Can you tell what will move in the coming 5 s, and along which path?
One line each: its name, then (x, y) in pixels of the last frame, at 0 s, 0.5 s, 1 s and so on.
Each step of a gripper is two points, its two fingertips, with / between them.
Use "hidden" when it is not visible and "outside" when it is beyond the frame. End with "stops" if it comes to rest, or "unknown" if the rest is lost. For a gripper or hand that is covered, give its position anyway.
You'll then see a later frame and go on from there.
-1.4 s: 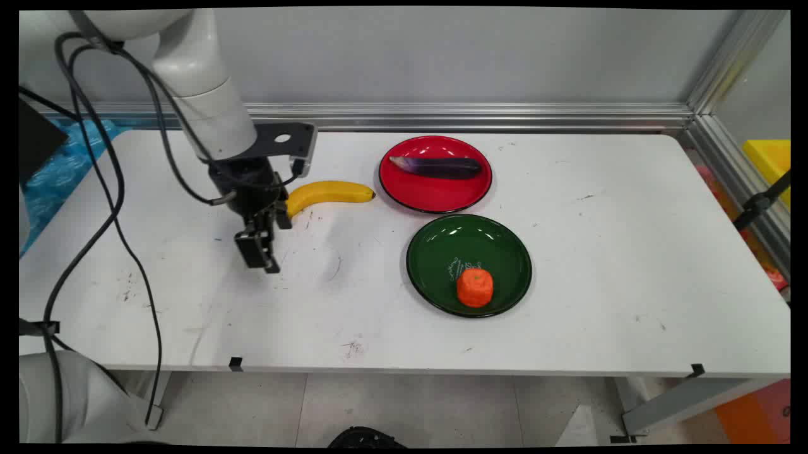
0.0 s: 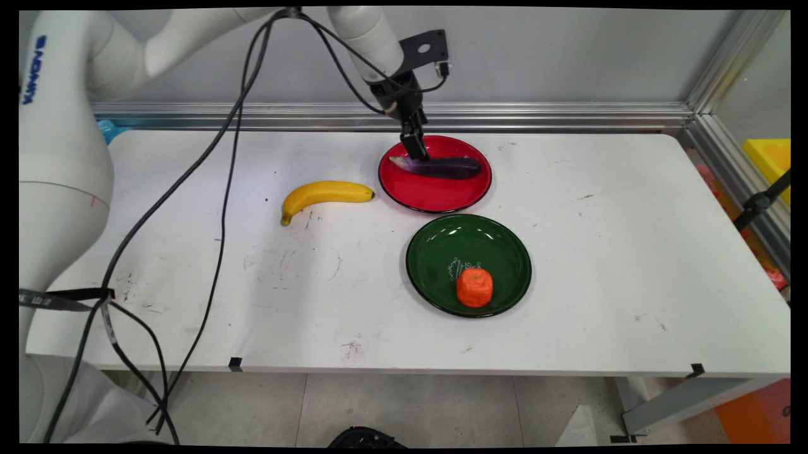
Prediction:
purple eggplant: (438, 168) (438, 168) (438, 168) (438, 168) (438, 166) (438, 163) (448, 178) (458, 195) (467, 212) (469, 229) (470, 242)
robot gripper: (424, 160)/(417, 136) (427, 167)/(421, 145) (430, 174)/(425, 153) (434, 178)/(429, 160) (437, 175)/(434, 160) (438, 172)/(436, 157) (448, 187)/(446, 172) (458, 205)/(457, 189) (467, 222)/(466, 205) (467, 240)/(466, 223) (467, 253)/(466, 236)

